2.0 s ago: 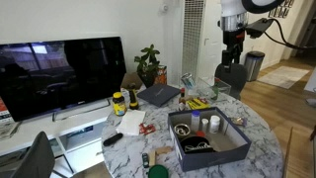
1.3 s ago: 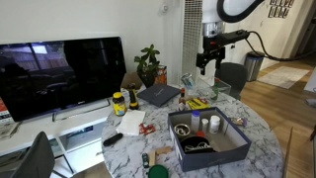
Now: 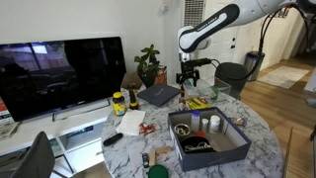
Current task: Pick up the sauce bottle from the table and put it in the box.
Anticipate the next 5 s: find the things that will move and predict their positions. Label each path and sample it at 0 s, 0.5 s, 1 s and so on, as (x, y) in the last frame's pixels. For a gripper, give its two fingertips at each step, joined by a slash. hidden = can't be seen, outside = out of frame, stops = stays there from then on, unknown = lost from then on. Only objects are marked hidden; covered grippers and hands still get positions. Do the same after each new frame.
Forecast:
hot sauce bottle with red cap: (182, 100) (182, 100) (182, 100) (182, 100) (182, 100) (182, 100) (186, 94) (189, 88) (196, 83) (205, 89) (213, 94)
gripper: (195, 87)/(183, 90) (190, 86)/(179, 89) (186, 88)/(176, 90) (188, 91)/(178, 93) (187, 96)/(180, 98) (186, 95)/(179, 97) (185, 94)/(181, 95) (186, 87)/(182, 88) (201, 73)/(198, 74) (222, 82)/(219, 82) (223, 85)/(221, 85)

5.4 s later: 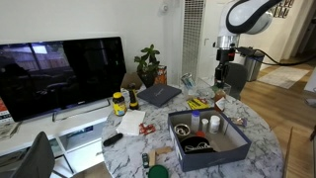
hot sauce bottle with red cap: (220, 98) (217, 100) (213, 102) (211, 104) (209, 105) (208, 106) (208, 107) (208, 109) (207, 111) (207, 113) (209, 115)
gripper: (222, 86)/(220, 88) (219, 90)/(218, 91) (212, 89)/(211, 91) (214, 92)/(212, 94) (212, 93)/(210, 95) (210, 94)/(208, 96) (209, 95)/(207, 97) (210, 97)/(208, 99) (210, 100)/(208, 102) (209, 102)/(207, 104) (211, 103)/(209, 105)

